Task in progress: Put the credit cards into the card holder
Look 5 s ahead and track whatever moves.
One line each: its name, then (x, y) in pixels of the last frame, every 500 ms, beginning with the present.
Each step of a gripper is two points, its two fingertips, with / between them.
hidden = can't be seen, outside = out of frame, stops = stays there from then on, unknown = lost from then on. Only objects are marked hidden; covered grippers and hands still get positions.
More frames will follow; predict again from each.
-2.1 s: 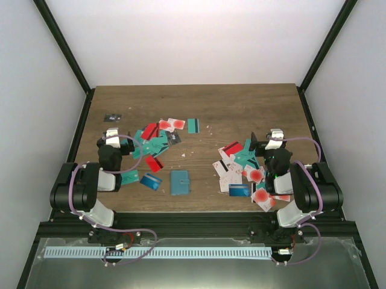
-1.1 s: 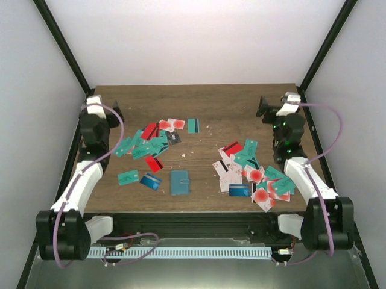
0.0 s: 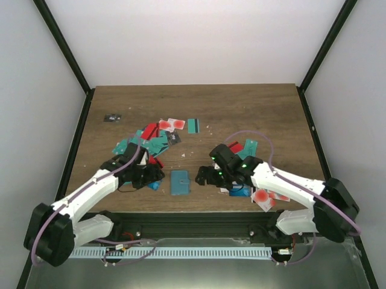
teal card holder: (180, 182) (181, 181) (182, 179) (184, 177) (189, 175) (194, 173) (196, 172) (197, 170) (198, 167) (194, 160) (194, 153)
robot's left gripper: (151, 181)/(165, 175) (167, 183)/(174, 181) (177, 179)/(178, 179) (176, 176)/(176, 176) (179, 174)/(179, 174) (186, 172)/(186, 171) (190, 171)/(190, 171) (192, 170)/(193, 170) (194, 167)/(195, 167) (186, 159)/(186, 159) (186, 151)/(187, 151)
robot's right gripper: (196, 180)/(215, 183) (191, 183)/(208, 185) (189, 181)/(205, 182) (194, 175)/(211, 175) (200, 183)/(218, 183) (194, 180)/(210, 181) (196, 174)/(211, 174) (199, 174)/(215, 173) (216, 171)/(232, 172) (209, 165)/(222, 165) (202, 155)/(210, 157)

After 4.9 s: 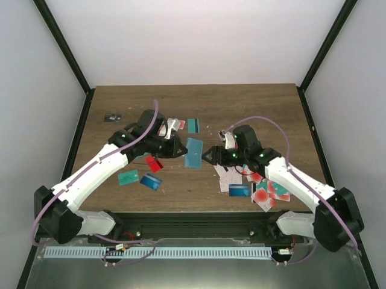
teal card holder: (194, 153) (195, 154) (197, 152) (196, 163) (193, 178) (191, 175) (192, 175) (191, 175) (188, 176) stops
robot's left gripper: (186, 151)/(187, 151) (187, 152)/(187, 152) (189, 150)/(190, 150) (187, 162)/(188, 162) (180, 177)/(188, 176) (176, 166)/(193, 166) (177, 169)/(193, 170) (174, 168)/(186, 168) (169, 172)/(175, 172) (167, 177)/(173, 176) (166, 174)/(175, 173)
robot's right gripper: (202, 156)/(212, 158) (201, 154)/(206, 155) (203, 160)/(205, 161) (206, 171)/(207, 171) (204, 184)/(204, 184) (199, 175)/(200, 175) (200, 176)/(201, 176) (203, 178)/(203, 178) (208, 180)/(209, 180) (211, 180)/(211, 180) (208, 175)/(214, 175)

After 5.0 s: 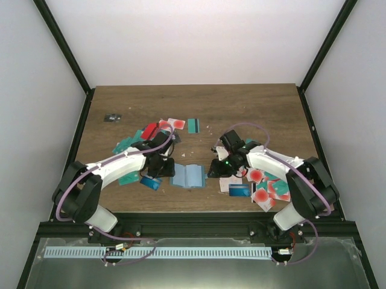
blue credit card: (239, 190) (239, 190) (239, 190) (239, 190) (239, 190) (234, 196) (223, 205) stops
white card with red circle: (277, 188) (277, 188) (277, 188) hidden hidden (288, 192) (293, 192) (297, 191) stops
robot's left gripper: (166, 174)/(175, 174) (173, 164)/(184, 163) (216, 164)/(225, 167) (220, 174)/(229, 178) (214, 177)/(223, 180) (212, 177)/(221, 180) (211, 178)/(220, 180) (215, 188)/(221, 190) (215, 196)/(220, 197) (216, 198)/(220, 199) (217, 201)/(221, 202)
robot's right gripper: (208, 175)/(213, 175) (223, 169)/(237, 170) (240, 180)/(261, 192) (257, 184)/(274, 202) (264, 188)/(270, 204) (237, 196)/(244, 209) (235, 181)/(245, 192) (229, 197)/(240, 207) (222, 201)/(233, 211) (221, 209)/(232, 218) (220, 208)/(228, 215)

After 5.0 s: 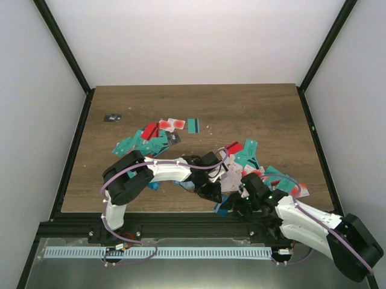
blue credit card: (223, 205) (224, 207) (223, 199) (211, 176) (192, 166) (192, 171) (192, 175) (190, 177) (187, 176) stops
robot's left gripper: (217, 201)/(221, 202) (218, 204)/(221, 204) (216, 193)/(221, 194) (182, 166)/(186, 165) (170, 175)/(174, 175) (169, 176)/(172, 177) (168, 180)/(171, 181) (169, 181)/(171, 181) stops
robot's right gripper: (220, 208)/(228, 215) (222, 210)/(225, 213) (221, 203)/(221, 204) (210, 181)/(210, 181) (192, 172)/(193, 172) (193, 178)/(193, 178) (192, 179)/(192, 179) (189, 183)/(189, 183) (186, 181)/(186, 181) (184, 183)/(184, 183) (182, 182)/(184, 183)

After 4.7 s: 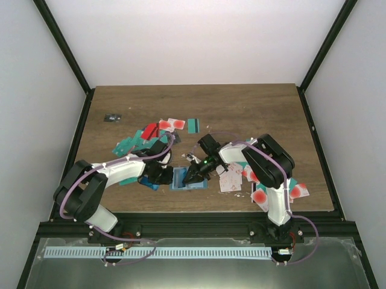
robot's left gripper: (170, 182)/(172, 182) (167, 183)/(170, 183) (167, 183)/(170, 183) (172, 183)/(173, 183) (171, 182)/(173, 182) (173, 177)/(175, 177) (172, 172)/(175, 172) (196, 164)/(200, 164) (211, 161)/(216, 161) (218, 163)/(224, 163) (224, 166)/(230, 166)
robot's right gripper: (183, 183)/(183, 183) (181, 180)/(186, 182) (181, 179)/(188, 181) (178, 179)/(185, 180) (177, 179)/(186, 180) (180, 178)/(193, 178) (183, 167)/(200, 166) (221, 166)/(242, 169) (230, 168)/(252, 173) (237, 168)/(251, 175) (235, 172)/(245, 179)

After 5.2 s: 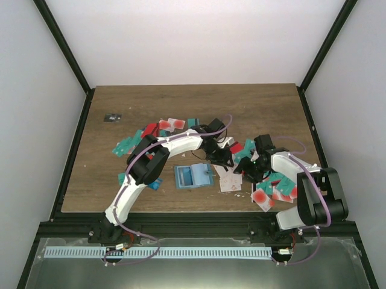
white patterned card: (226, 182) (226, 182) (226, 188) (225, 193) stops
white patterned card: (235, 181) (235, 181) (231, 185) (232, 188) (232, 189) (231, 189) (231, 189) (236, 197) (238, 201) stops
white card with black stripe: (222, 169) (223, 170) (223, 180) hidden hidden hidden hidden hidden hidden hidden hidden
robot's left gripper: (226, 165)/(232, 166) (228, 166)/(234, 166) (223, 175)/(228, 175) (226, 191)/(231, 191) (224, 200)/(230, 200) (232, 169)/(238, 171) (227, 175)/(234, 178) (227, 187)/(233, 190) (232, 188)/(238, 191) (234, 191)/(240, 194) (235, 191)/(240, 193)
robot's right gripper: (234, 172)/(244, 178) (231, 171)/(239, 177) (228, 178)/(235, 184) (230, 185)/(238, 192) (231, 196)/(239, 204) (235, 197)/(246, 207) (233, 200)/(247, 212) (232, 204)/(245, 216) (234, 203)/(244, 214) (237, 207)/(242, 214) (239, 210)/(240, 211)

